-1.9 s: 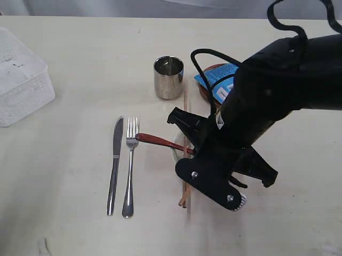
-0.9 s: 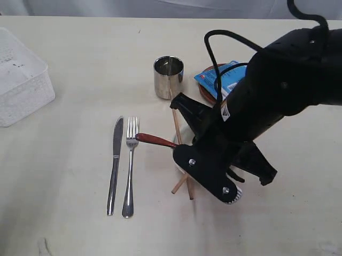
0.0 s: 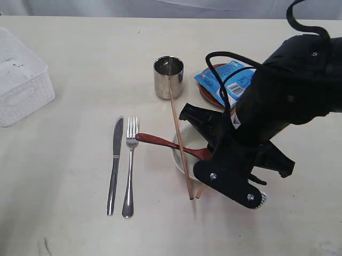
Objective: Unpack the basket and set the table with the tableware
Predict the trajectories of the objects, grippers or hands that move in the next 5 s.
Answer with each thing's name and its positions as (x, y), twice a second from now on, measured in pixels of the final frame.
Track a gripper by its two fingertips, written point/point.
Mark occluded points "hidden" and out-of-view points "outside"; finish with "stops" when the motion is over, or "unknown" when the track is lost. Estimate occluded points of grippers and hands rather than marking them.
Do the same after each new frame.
wooden chopstick: (222, 150) (221, 150) (238, 160) (262, 190) (267, 193) (266, 191) (263, 185) (262, 183) (263, 181) (266, 170) (270, 159)
robot's right gripper: (218, 160)/(215, 158) (214, 160)/(211, 158) (222, 165)/(202, 150) (228, 104)/(229, 84) (283, 164)/(302, 171) (277, 174)/(292, 184) (270, 174)/(285, 183) (264, 161)/(279, 170) (265, 167)/(280, 175) (270, 168)/(273, 169) (266, 131)/(269, 132)

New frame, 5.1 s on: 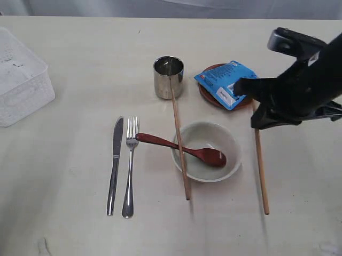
wooden chopstick: (260, 157) (201, 155) (195, 154) (190, 145) (191, 149) stops
robot's right gripper: (253, 125)/(256, 125) (191, 128)/(194, 128) (187, 133)/(189, 133) (181, 122)/(184, 122) (183, 129)/(186, 129) (175, 124)/(195, 125) (178, 147)/(207, 142) (178, 151)/(206, 144) (176, 157)/(202, 149) (180, 160)/(205, 151) (182, 161)/(208, 151)

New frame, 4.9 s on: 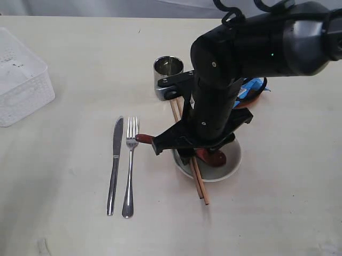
robot's right gripper: (182, 161)/(208, 151) (180, 151)/(206, 142) (183, 138)/(210, 133) (190, 106)/(196, 105) (221, 52)/(221, 52) (263, 123)/(263, 123) (228, 245)/(228, 245) (209, 240)/(209, 240) (206, 227)/(206, 227) (203, 219)/(203, 219) (207, 223)/(207, 223)

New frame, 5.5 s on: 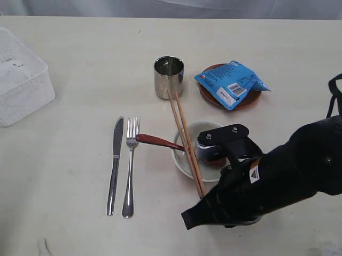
robot's right gripper: (209, 216)/(209, 216) (205, 206)/(205, 206) (212, 219)/(212, 219) (204, 164)/(204, 164) outside outside stops

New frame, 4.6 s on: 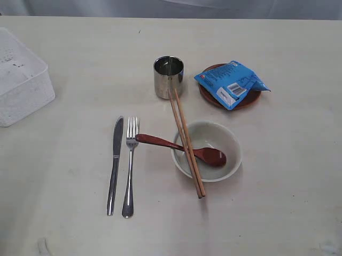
white plastic basket: (7, 79) (7, 79) (17, 84) (29, 89) (44, 94) (59, 93) (62, 93) stops
robot's left gripper: outside outside (15, 79)/(45, 88) (36, 97)/(38, 98) (63, 120)/(64, 120) (72, 125)/(72, 125) (61, 127)/(61, 128) (57, 103)/(49, 139) (20, 60)/(34, 88) outside outside

